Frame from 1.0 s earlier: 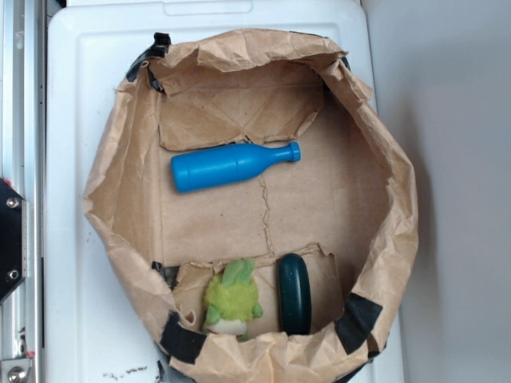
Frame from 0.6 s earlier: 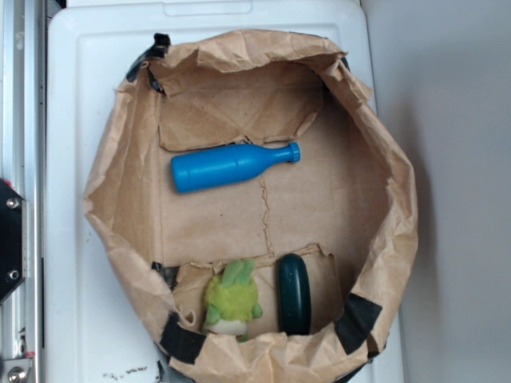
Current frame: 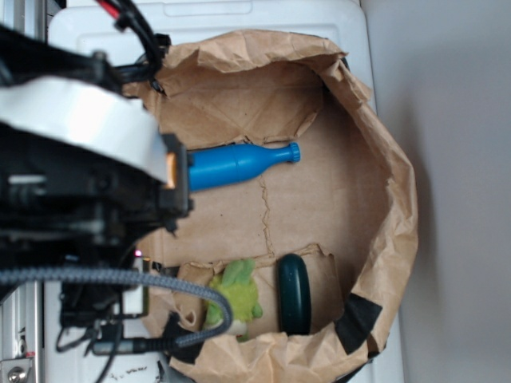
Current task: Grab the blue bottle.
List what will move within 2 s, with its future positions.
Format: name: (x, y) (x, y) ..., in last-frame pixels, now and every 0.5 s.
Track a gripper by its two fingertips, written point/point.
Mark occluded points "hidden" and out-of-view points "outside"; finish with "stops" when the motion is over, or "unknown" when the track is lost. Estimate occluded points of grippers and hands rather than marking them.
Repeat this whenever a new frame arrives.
black robot gripper: (124, 140)/(124, 219) (122, 140)/(122, 219) (240, 132)/(235, 203) (282, 131)/(269, 190) (269, 146)/(256, 189)

